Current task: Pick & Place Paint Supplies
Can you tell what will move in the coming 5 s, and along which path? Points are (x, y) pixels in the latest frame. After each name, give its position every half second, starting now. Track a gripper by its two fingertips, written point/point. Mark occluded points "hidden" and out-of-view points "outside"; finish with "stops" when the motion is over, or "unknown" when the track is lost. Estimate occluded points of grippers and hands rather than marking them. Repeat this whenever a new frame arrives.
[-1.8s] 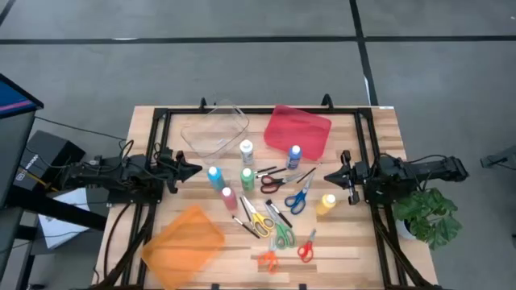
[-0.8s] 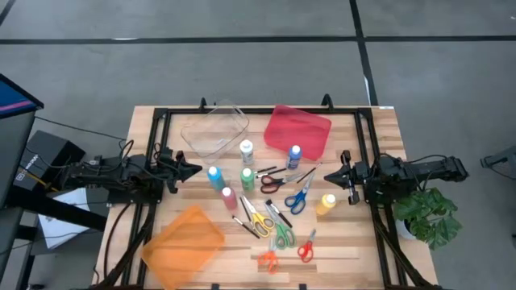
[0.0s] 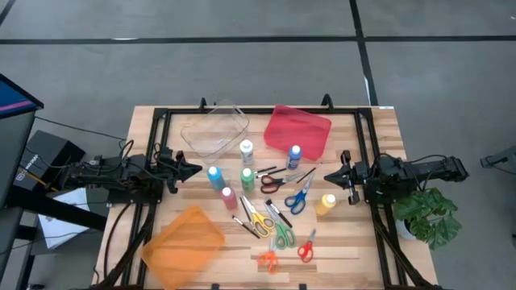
dark blue paint bottle: (293, 158) (293, 158) (293, 158) (293, 158) (293, 158) (293, 158) (293, 158) (293, 158) (293, 157) (292, 156) (288, 142)
robot's right gripper: (324, 178)/(324, 178) (324, 178)/(324, 177) (329, 171)/(328, 170) (343, 130)/(343, 129) (330, 125)/(339, 114) (306, 139)/(314, 126) (291, 152)/(295, 139) (289, 156)/(292, 143) (291, 153)/(292, 147) (291, 148)/(292, 143) (286, 112)/(288, 107)

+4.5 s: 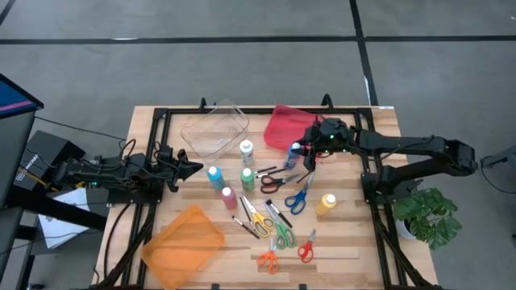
dark blue paint bottle: (292, 156) (288, 142) (284, 127) (280, 113) stops
robot's right gripper: (291, 148)/(292, 143) (286, 112)/(288, 107) (280, 101)/(283, 96) (276, 106)/(279, 102) (279, 104)/(282, 100) (278, 105)/(283, 99) (285, 105)/(291, 93) (335, 148)/(338, 135) (340, 194)/(341, 180) (333, 205)/(333, 189) (330, 205)/(330, 191)

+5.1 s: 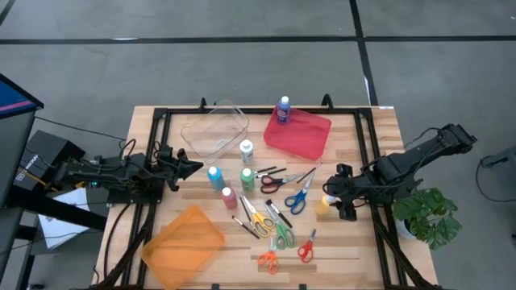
yellow paint bottle: (326, 205) (321, 201) (317, 197) (312, 172) (304, 131) (297, 118) (294, 116) stops
robot's right gripper: (330, 205)/(330, 192) (330, 201)/(330, 195) (327, 202)/(327, 196) (321, 168)/(321, 161) (310, 124)/(313, 118) (299, 113)/(302, 108) (294, 113)/(296, 108) (295, 112)/(297, 107) (295, 113)/(298, 106) (290, 100)/(296, 88) (277, 117)/(278, 100)

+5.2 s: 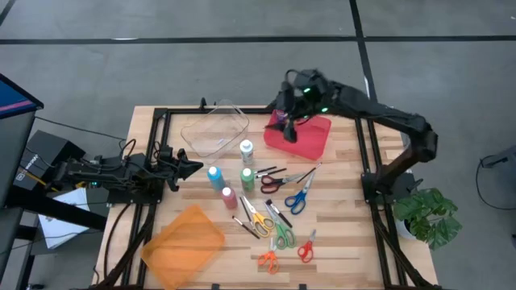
white paint bottle: (247, 152) (247, 152) (247, 152) (247, 152) (247, 152) (247, 152) (247, 146) (266, 122) (285, 112) (281, 120) (278, 121)
robot's right gripper: (265, 128)/(265, 112) (245, 148)/(243, 134) (242, 149)/(240, 136) (243, 152)/(241, 139) (244, 149)/(242, 138) (244, 148)/(243, 142) (245, 144)/(244, 139) (264, 106)/(265, 101) (287, 105)/(290, 100) (279, 115)/(282, 110) (276, 114)/(279, 110)

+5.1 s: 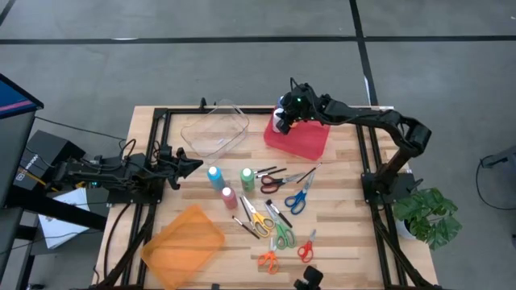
robot's right gripper: (276, 113)/(279, 109) (275, 112)/(279, 107) (276, 112)/(279, 107) (274, 114)/(277, 109) (274, 113)/(277, 109) (274, 112)/(277, 107) (273, 112)/(277, 106) (272, 113)/(279, 104) (274, 115)/(277, 102) (255, 167)/(251, 153) (248, 182)/(242, 170)

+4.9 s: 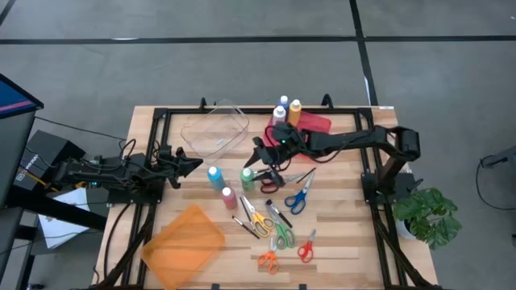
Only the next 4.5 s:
green paint bottle: (248, 180) (248, 180) (248, 180) (248, 180) (248, 180) (251, 157) (261, 138) (274, 127) (276, 127) (272, 131)
robot's right gripper: (250, 181)/(244, 169) (246, 182)/(241, 170) (243, 179)/(239, 167) (243, 179)/(239, 169) (244, 177)/(241, 172) (246, 159)/(245, 153) (269, 113)/(270, 107) (275, 113)/(278, 108) (273, 116)/(276, 111) (266, 122)/(269, 117)

